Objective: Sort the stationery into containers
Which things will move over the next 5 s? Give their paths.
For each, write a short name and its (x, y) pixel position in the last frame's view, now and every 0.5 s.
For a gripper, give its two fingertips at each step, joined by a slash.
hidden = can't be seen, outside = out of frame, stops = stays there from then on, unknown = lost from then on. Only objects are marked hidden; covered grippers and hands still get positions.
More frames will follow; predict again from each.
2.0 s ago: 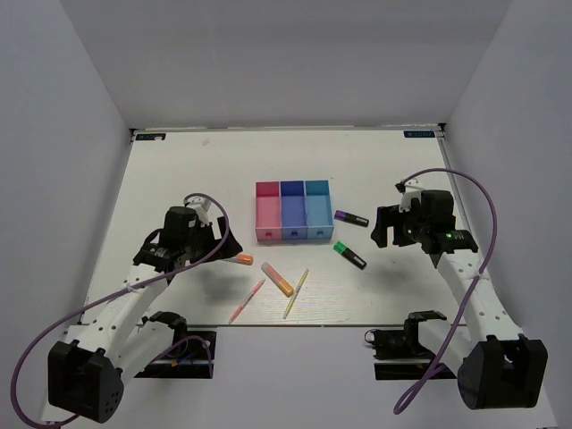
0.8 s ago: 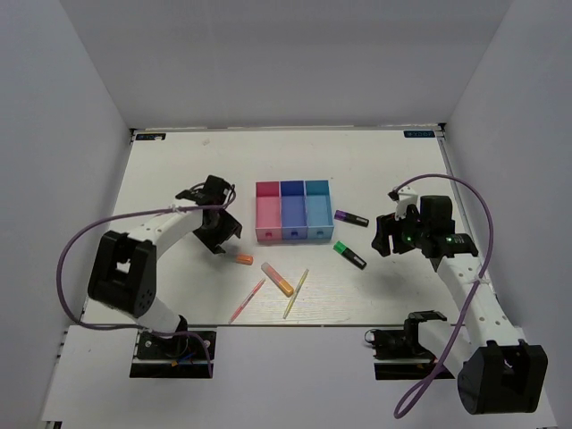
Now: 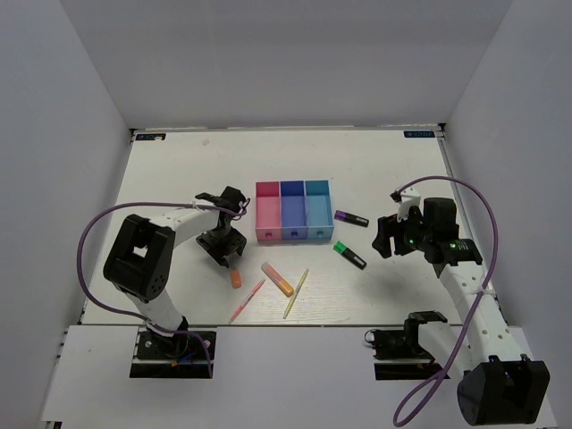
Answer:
orange-capped highlighter: (233, 271) (238, 269) (242, 255) (259, 216) (266, 208) stops
amber-capped highlighter: (278, 280) (278, 280) (278, 280) (278, 280) (278, 280) (278, 280) (278, 280) (282, 278) (283, 266) (283, 213) (270, 198)
thin yellow pen: (296, 293) (296, 293) (296, 293) (296, 293) (296, 293) (296, 293) (296, 293) (296, 293) (307, 299) (317, 305) (317, 305)
robot's left gripper: (226, 266)/(238, 255) (231, 263)/(236, 258) (235, 225)/(241, 223) (262, 186)/(269, 186) (260, 189)/(275, 189) (226, 234)/(249, 236) (204, 267)/(228, 267) (205, 273)/(226, 274) (212, 290)/(231, 291) (226, 295)/(241, 299) (228, 297)/(246, 300)
robot's right gripper: (374, 243)/(394, 236) (373, 243)/(393, 236) (382, 240)/(383, 239) (381, 241)/(384, 240) (367, 248)/(386, 238) (333, 262)/(337, 256) (270, 282)/(279, 262) (274, 277)/(282, 264) (281, 277)/(284, 272) (273, 210)/(277, 205) (264, 194)/(269, 193)

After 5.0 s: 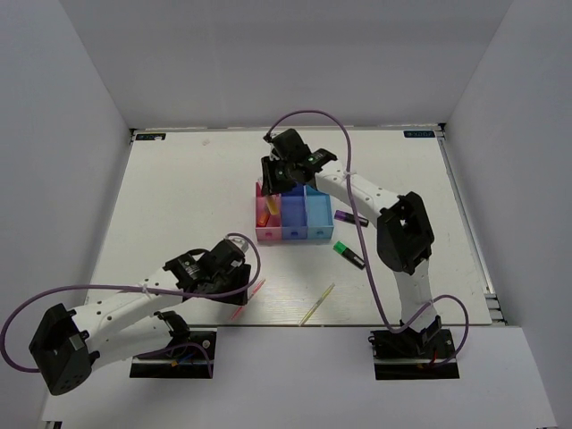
amber-capped highlighter: (269, 198) (276, 212) (276, 212) (276, 212) hidden (276, 212) stops
thin pink pen: (247, 301) (247, 301) (247, 301) (244, 297) (278, 249) (291, 210) (294, 202) (298, 213) stops
thin yellow pen: (317, 305) (317, 305) (317, 305) (317, 305) (317, 305) (317, 305) (317, 305) (317, 305) (317, 305) (315, 296) (306, 252)
robot's left gripper: (228, 297)/(246, 301) (229, 299)/(247, 302) (234, 300)/(249, 304) (244, 299)/(244, 299) (276, 253)/(277, 253) (292, 210)/(293, 210) (292, 202)/(293, 202) (283, 204)/(298, 203) (235, 237)/(247, 237) (214, 267)/(227, 266) (214, 274)/(227, 273)
robot's right gripper: (263, 194)/(268, 193) (260, 193)/(273, 192) (305, 197)/(305, 197) (340, 250)/(349, 242) (344, 278)/(344, 275) (345, 291)/(343, 281) (347, 296)/(343, 283) (338, 289)/(331, 277) (329, 303)/(320, 293) (321, 301)/(321, 301) (293, 248)/(293, 248)

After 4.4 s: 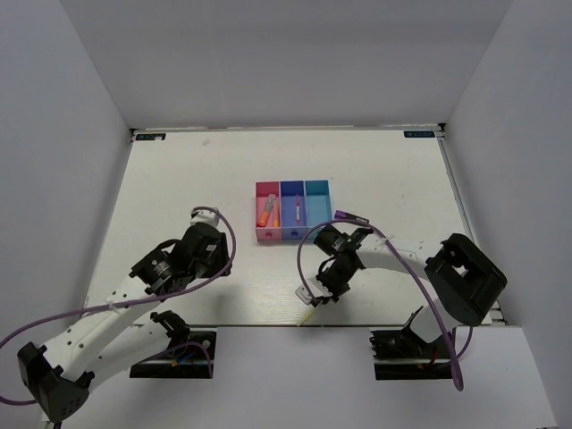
thin yellow pen: (317, 307) (308, 262) (299, 217) (295, 198) (296, 204) (296, 212) stops
purple-capped black marker: (351, 218) (351, 218) (351, 218) (351, 218) (351, 218) (351, 218) (351, 218) (351, 218) hidden (368, 130) (368, 130)
robot's left gripper: (217, 263)/(230, 263) (212, 271)/(225, 270) (217, 277)/(229, 276) (217, 277)/(229, 276) (219, 278)/(231, 277) (237, 278)/(237, 278) (245, 280)/(256, 281) (246, 280)/(256, 281) (249, 281)/(257, 282) stops
robot's right gripper: (322, 302)/(321, 301) (310, 279)/(310, 279) (289, 209)/(289, 209) (298, 196)/(298, 196) (293, 202)/(301, 200) (335, 200)/(335, 200) (338, 228)/(349, 215) (342, 222)/(351, 210) (351, 204)/(351, 204) (354, 188)/(354, 188) (353, 201)/(363, 196)

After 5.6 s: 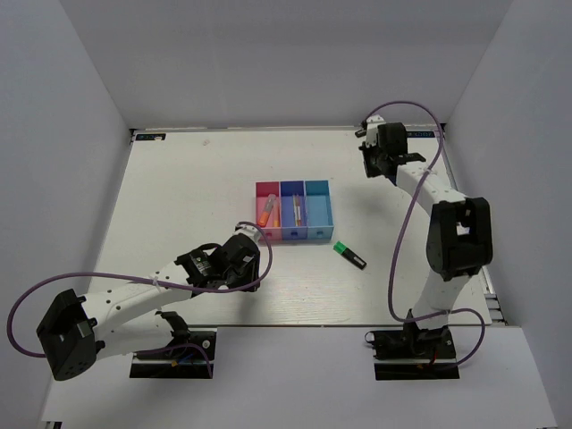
robot's left gripper: (250, 282)/(259, 283) (253, 285)/(261, 287) (263, 286)/(271, 287) (270, 284)/(277, 285) (272, 284)/(279, 285) (271, 283)/(279, 284) (271, 284)/(278, 285) (268, 286)/(276, 286) stops
robot's right gripper: (369, 167)/(369, 167) (368, 123)/(368, 123) (376, 116)/(376, 116) (368, 119)/(368, 119) (367, 123)/(367, 123) (366, 125)/(366, 125) (366, 128)/(366, 128) (372, 133)/(372, 133) (379, 143)/(379, 143) (382, 107)/(382, 107) (371, 126)/(371, 126)

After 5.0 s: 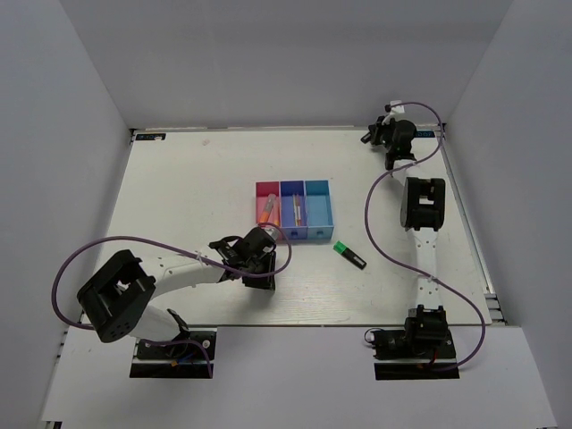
purple-capped black marker: (373, 133) (373, 133) (374, 135) (379, 141) (385, 147) (385, 147) (385, 147) (385, 147) (383, 147) (382, 150) (377, 187)
robot's left gripper: (266, 286)/(274, 287) (266, 286)/(273, 287) (264, 288)/(271, 289) (263, 290)/(270, 291) (262, 295)/(270, 296) (261, 297)/(268, 299) (259, 300)/(266, 301) stops
robot's right gripper: (371, 126)/(371, 126) (371, 126)/(371, 126) (370, 130)/(370, 130) (375, 137)/(375, 137) (391, 150)/(391, 150) (396, 107)/(411, 104) (376, 155)/(390, 155) (379, 152)/(392, 151) (380, 153)/(389, 153) (382, 157)/(387, 157) (380, 196)/(385, 196)

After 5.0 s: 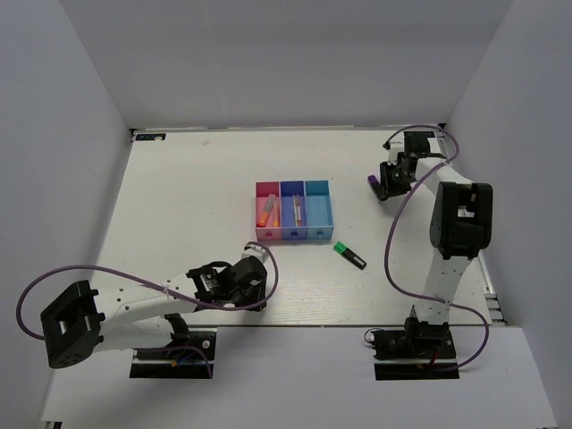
purple-capped black marker: (377, 187) (374, 202) (346, 203) (321, 197) (312, 212) stops
green-capped black marker: (349, 255) (349, 255) (349, 255) (349, 255) (349, 255) (349, 255) (349, 255) (350, 256) (348, 250) (320, 208) (320, 209)
robot's left gripper: (258, 301)/(265, 303) (260, 304)/(267, 306) (261, 306)/(267, 308) (258, 304)/(265, 306) (255, 304)/(262, 306) (256, 304)/(257, 304) (253, 303)/(261, 306) (251, 302)/(260, 304) (246, 301)/(255, 304) (246, 299)/(255, 302) (239, 297)/(248, 299)
robot's right gripper: (380, 196)/(385, 196) (379, 214)/(384, 213) (353, 214)/(357, 213) (325, 207)/(330, 206) (318, 208)/(329, 206) (348, 232)/(355, 226) (347, 262)/(357, 250) (349, 259)/(353, 254) (352, 258)/(356, 253) (319, 213)/(324, 209) (312, 202)/(321, 199)

